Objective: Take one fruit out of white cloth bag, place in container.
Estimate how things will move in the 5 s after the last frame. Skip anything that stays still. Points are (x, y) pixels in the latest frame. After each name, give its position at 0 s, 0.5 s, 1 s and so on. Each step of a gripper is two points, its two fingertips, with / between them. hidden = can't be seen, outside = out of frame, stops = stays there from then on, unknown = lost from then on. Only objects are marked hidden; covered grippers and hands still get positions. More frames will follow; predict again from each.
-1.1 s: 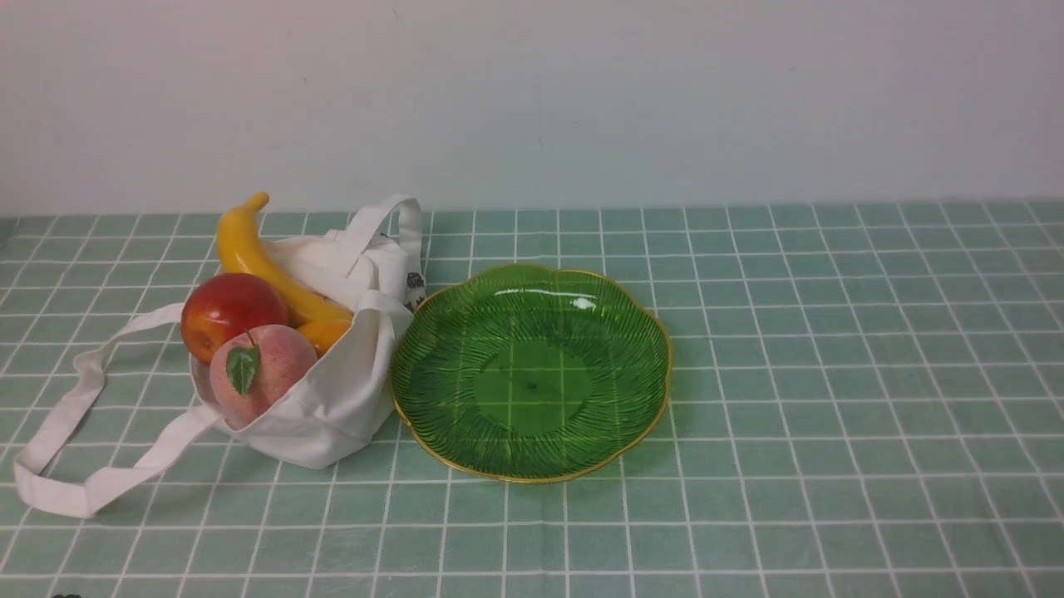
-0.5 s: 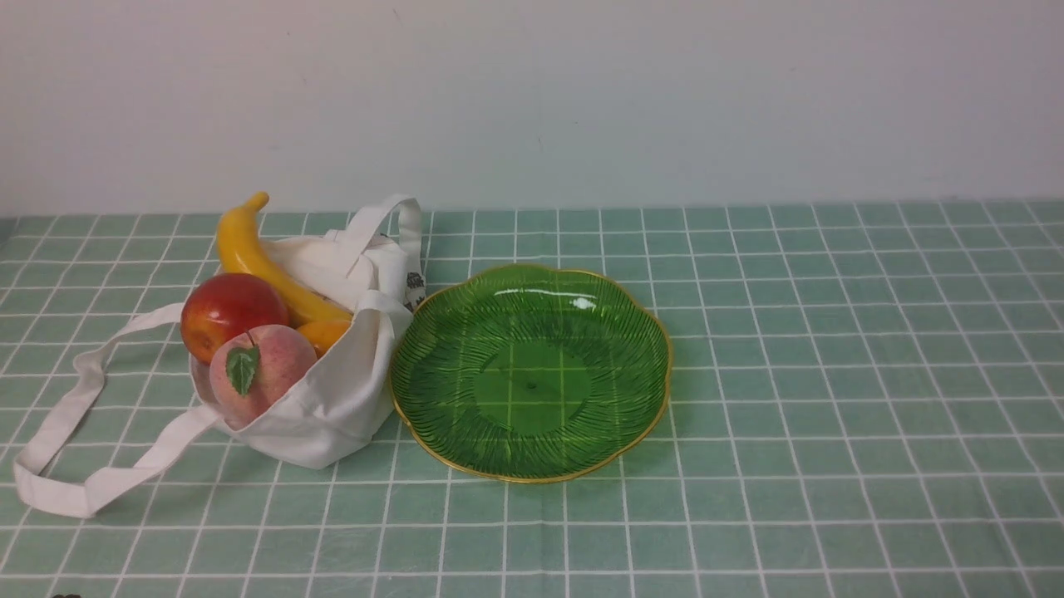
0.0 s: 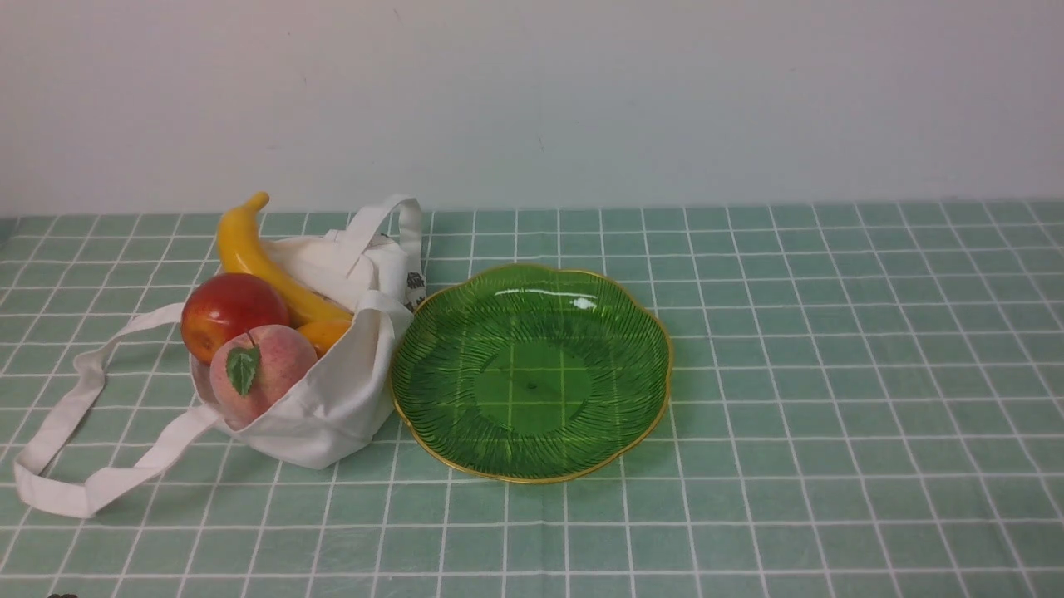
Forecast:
pink peach with green leaf: (263, 377) (263, 377) (263, 377) (263, 377) (263, 377) (263, 377) (262, 310) (261, 238) (371, 248) (577, 329) (588, 338)
robot's left gripper: outside outside (129, 596)/(129, 596) (50, 491)/(50, 491) (164, 471)/(165, 471) (210, 356)/(282, 346) (223, 384)/(307, 375) (154, 225)/(242, 222) (455, 261)/(530, 276) (568, 306)/(635, 326) (561, 284)/(637, 304)

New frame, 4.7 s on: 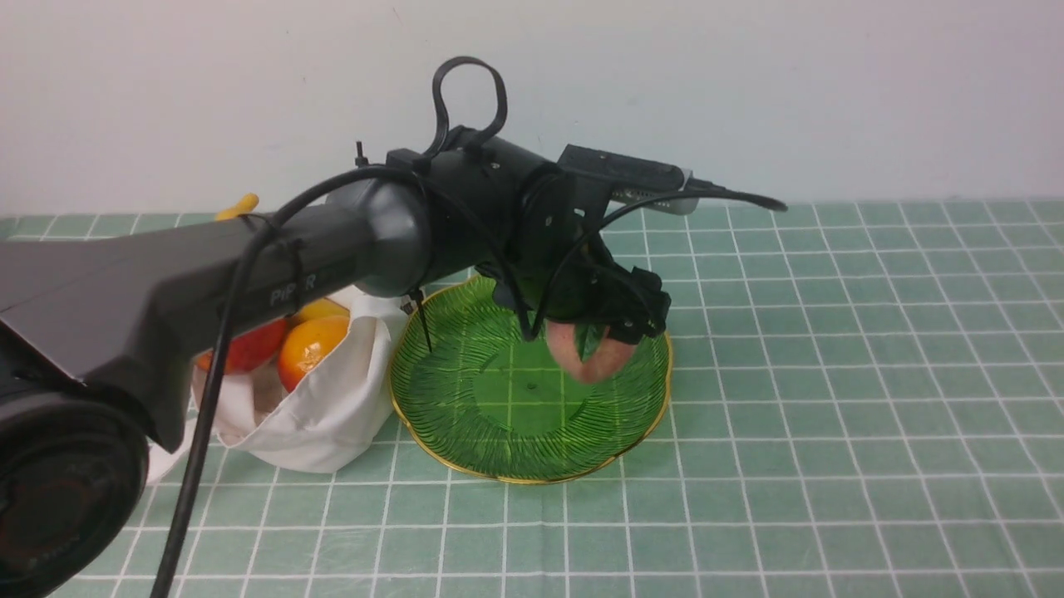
pink peach with green leaf: (590, 337) (587, 338) (567, 326) (518, 314) (518, 314) (544, 316) (528, 319) stops
robot's left gripper: (564, 308)/(637, 328) (555, 285)/(633, 306) (551, 289)/(632, 311) (383, 215)/(385, 216) (306, 408)/(306, 408) (276, 547)/(276, 547) (186, 514)/(186, 514) outside outside stops

